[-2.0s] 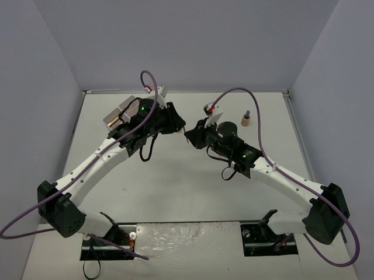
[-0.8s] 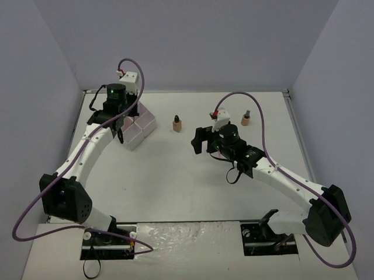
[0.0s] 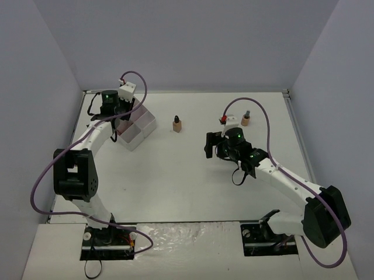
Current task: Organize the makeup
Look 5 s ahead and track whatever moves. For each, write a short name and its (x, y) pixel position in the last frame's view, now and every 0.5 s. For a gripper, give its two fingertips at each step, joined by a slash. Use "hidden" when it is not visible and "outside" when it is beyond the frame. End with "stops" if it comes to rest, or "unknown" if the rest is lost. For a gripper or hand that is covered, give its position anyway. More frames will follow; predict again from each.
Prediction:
pink eyebrow comb brush: hidden hidden hidden hidden (185, 131) (184, 131) (182, 130) (180, 128) (155, 120) hidden hidden
left gripper: (124, 120)/(127, 120) (117, 120)/(131, 121) (117, 125)/(130, 122) (131, 132)/(144, 128) (156, 133)/(168, 126) (175, 133)/(185, 126) (180, 130)/(186, 124) (180, 126)/(183, 123) (154, 121)/(157, 119) (131, 119)/(135, 119) (125, 121)/(130, 121)
right gripper: (208, 157)/(221, 156) (211, 162)/(224, 161) (213, 158)/(220, 158) (214, 154)/(217, 154) (194, 143)/(196, 141) (185, 139)/(186, 136) (182, 138)/(185, 136) (180, 140)/(187, 135) (191, 147)/(205, 142) (203, 152)/(217, 151) (208, 154)/(222, 153)

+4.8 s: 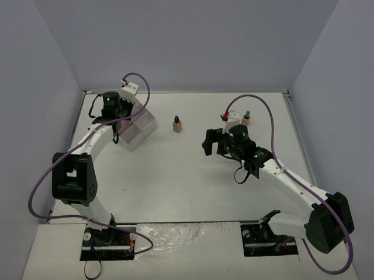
left gripper: (126, 120)/(129, 120) (122, 123)/(131, 124) (115, 120)/(127, 117) (115, 134)/(128, 131) (134, 139)/(146, 133) (164, 135)/(176, 128) (179, 132)/(188, 127) (181, 130)/(185, 127) (169, 129)/(172, 127) (148, 127)/(151, 126) (126, 126)/(129, 126)
right gripper: (206, 154)/(220, 153) (210, 154)/(224, 153) (212, 147)/(224, 148) (215, 147)/(222, 147) (214, 150)/(218, 150) (195, 144)/(197, 143) (183, 141)/(185, 138) (182, 141)/(184, 138) (185, 144)/(190, 142) (191, 150)/(200, 149) (196, 157)/(210, 155)

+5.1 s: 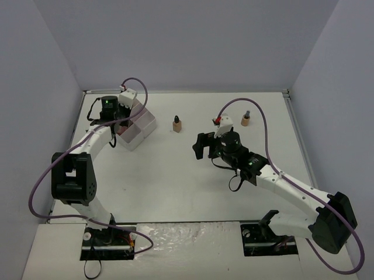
square foundation bottle with black cap: (177, 124) (177, 124) (177, 124) (177, 124) (177, 124) (177, 124) (178, 124) (178, 124) (171, 117) (151, 103) (150, 108)
left gripper: (123, 125)/(126, 125) (122, 122)/(134, 124) (158, 115)/(171, 116) (172, 120)/(181, 123) (174, 122)/(181, 124) (175, 122)/(180, 123) (175, 122)/(180, 123) (175, 122)/(180, 123) (169, 116)/(173, 117) (147, 104)/(152, 105) (146, 108)/(151, 109)
right gripper: (197, 157)/(211, 156) (200, 156)/(214, 155) (209, 157)/(224, 157) (215, 159)/(229, 159) stops

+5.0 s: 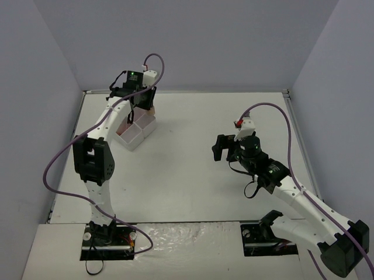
square foundation bottle with black cap: (150, 108) (149, 111) (149, 116) stops
left gripper: (146, 108)/(151, 109) (144, 111)/(149, 112) (144, 115)/(149, 116) (144, 118)/(149, 119) (144, 118)/(151, 120) (140, 108)/(152, 109) (133, 119)/(147, 119) (129, 138)/(143, 136) (128, 141)/(141, 139) (127, 143)/(140, 142) (127, 144)/(140, 142)
right gripper: (216, 160)/(230, 160) (216, 160)/(230, 160) (217, 160)/(230, 160) (216, 160)/(229, 160) (216, 159)/(229, 160) (221, 144)/(234, 146) (235, 129)/(247, 133) (241, 124)/(252, 127) (241, 123)/(249, 126) (240, 123)/(245, 124) (201, 134)/(205, 134)

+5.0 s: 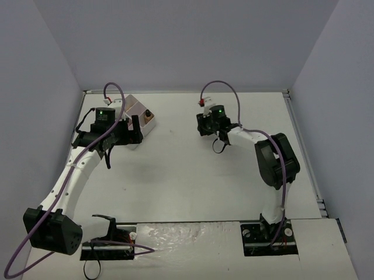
round foundation bottle with gray cap: hidden hidden hidden (175, 151) (175, 151) (175, 151) (175, 151) (175, 151) (174, 146) (154, 120) (146, 115)
left gripper: (127, 144)/(140, 142) (124, 146)/(138, 144) (127, 146)/(141, 145) (137, 146)/(150, 147) (159, 147)/(170, 151) (170, 149)/(181, 152) (174, 149)/(181, 151) (174, 150)/(179, 151) (172, 145)/(177, 146) (152, 120)/(157, 120) (144, 114)/(149, 114)
right gripper: (201, 134)/(205, 134) (174, 157)/(178, 156) (175, 166)/(184, 160) (183, 153)/(196, 148) (216, 152)/(229, 153) (226, 157)/(240, 159) stops

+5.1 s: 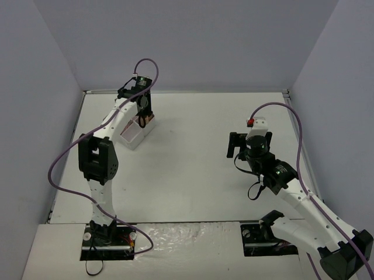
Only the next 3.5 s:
left gripper: (144, 115)/(149, 115) (141, 116)/(147, 116) (142, 120)/(147, 119) (142, 120)/(147, 119) (138, 121)/(153, 118) (126, 108)/(140, 106) (101, 156)/(114, 152) (93, 180)/(107, 176)
right gripper: (229, 157)/(243, 160) (229, 158)/(243, 160) (229, 159)/(243, 161) (229, 159)/(242, 161) (229, 159)/(242, 161) (236, 145)/(250, 148) (249, 145)/(264, 149) (260, 152)/(275, 156)

